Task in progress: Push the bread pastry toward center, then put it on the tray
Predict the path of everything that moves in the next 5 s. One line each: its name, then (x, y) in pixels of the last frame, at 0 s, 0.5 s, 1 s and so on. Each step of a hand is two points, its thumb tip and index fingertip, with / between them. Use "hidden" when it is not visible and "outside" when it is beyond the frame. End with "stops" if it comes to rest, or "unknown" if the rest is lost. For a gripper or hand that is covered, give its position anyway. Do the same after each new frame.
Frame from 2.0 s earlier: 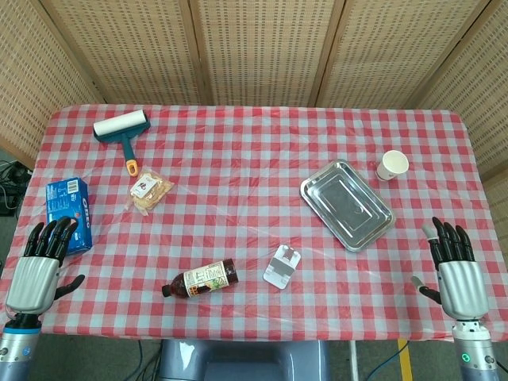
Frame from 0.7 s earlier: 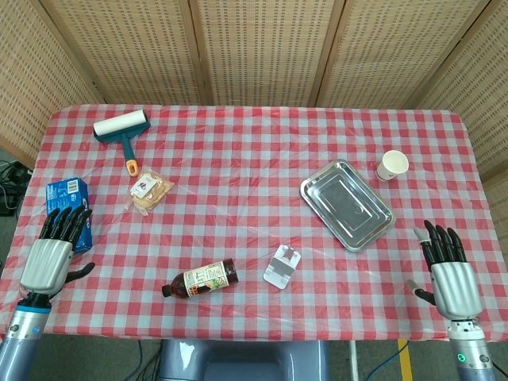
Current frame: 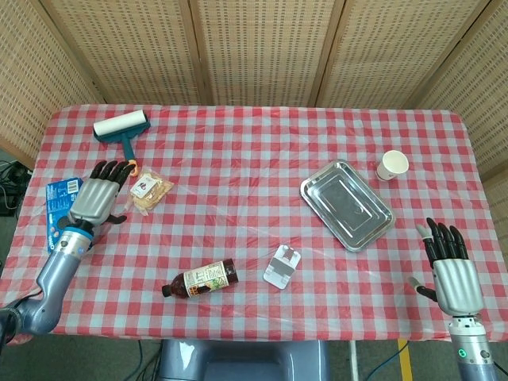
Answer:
bread pastry in clear wrapper: (149, 190) (150, 191) (150, 191) (152, 191) (177, 191) (224, 188) (252, 192) (257, 195) stops
left robot hand: (125, 217)/(134, 165) (134, 212)/(146, 163) (139, 213)/(153, 167) (141, 211)/(154, 176) (165, 211)/(181, 175) (210, 207)/(228, 172) (239, 208)/(261, 167) (236, 203)/(258, 157) (181, 206)/(192, 154) (119, 236)/(117, 181) (94, 251)/(84, 197)
right robot hand: (410, 279)/(418, 225) (413, 276)/(422, 223) (415, 273)/(425, 221) (415, 273)/(425, 221) (415, 273)/(426, 221) (419, 273)/(430, 220) (424, 273)/(436, 219) (422, 274)/(433, 221) (415, 276)/(424, 223) (409, 274)/(415, 220) (373, 249)/(369, 193)

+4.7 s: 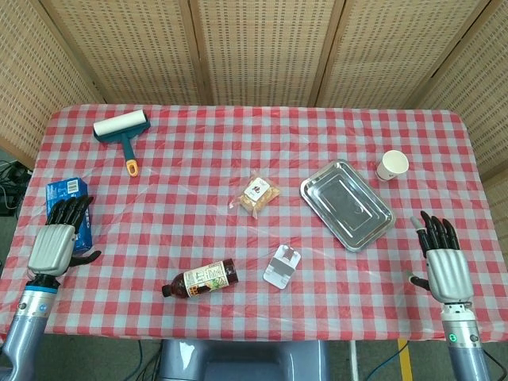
bread pastry in clear wrapper: (257, 195) (257, 195) (257, 195) (257, 195) (257, 197) (255, 197) (257, 192) (283, 187) (327, 196) (339, 198) (341, 199)
left robot hand: (100, 252)/(92, 198) (90, 251)/(78, 196) (86, 250)/(73, 195) (86, 249)/(73, 194) (86, 249)/(72, 194) (85, 249)/(72, 194) (85, 249)/(72, 194) (87, 250)/(75, 195) (91, 253)/(81, 198) stops
right robot hand: (407, 273)/(412, 218) (350, 233)/(340, 176) (300, 214)/(283, 161) (275, 216)/(256, 168) (267, 219)/(250, 175) (262, 216)/(246, 178) (264, 207)/(251, 170) (290, 202)/(280, 165) (331, 210)/(327, 174) (342, 211)/(338, 175) (344, 213)/(338, 166)

